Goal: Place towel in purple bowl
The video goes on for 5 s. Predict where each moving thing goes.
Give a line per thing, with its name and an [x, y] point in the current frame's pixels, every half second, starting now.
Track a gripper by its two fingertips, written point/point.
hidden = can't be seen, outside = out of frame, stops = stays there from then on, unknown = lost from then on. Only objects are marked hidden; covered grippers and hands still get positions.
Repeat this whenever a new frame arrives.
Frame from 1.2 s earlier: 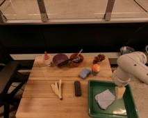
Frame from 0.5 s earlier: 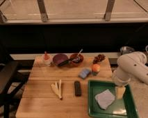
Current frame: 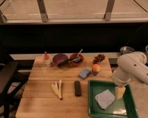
light gray towel: [105, 99] [105, 99] [105, 99] [105, 99] [105, 99] [105, 99] [105, 99] [104, 98] [104, 98] [105, 94] [102, 80]
robot's right gripper: [117, 98]/[108, 81] [117, 98]/[108, 81] [117, 98]/[108, 81] [114, 101]/[103, 84] [109, 105]/[99, 88] [106, 109]/[98, 92] [105, 110]/[98, 93] [103, 108]/[98, 97] [101, 103]/[100, 101] [103, 100]/[102, 98] [106, 88]/[106, 87]

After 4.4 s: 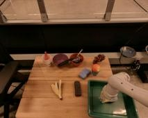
light gray towel: [105, 97] [103, 83] [100, 68] [98, 61] [96, 59] [86, 58] [74, 57] [69, 57] [67, 56] [63, 55] [59, 55]
robot's right gripper: [102, 101]/[101, 100] [106, 91]/[105, 90] [103, 72]/[102, 71] [97, 65]/[96, 64] [96, 65]/[96, 64] [85, 63]/[85, 63] [74, 61]/[74, 60] [68, 61]/[67, 60] [68, 60]/[67, 60] [63, 58]/[62, 57] [60, 60]/[54, 55]

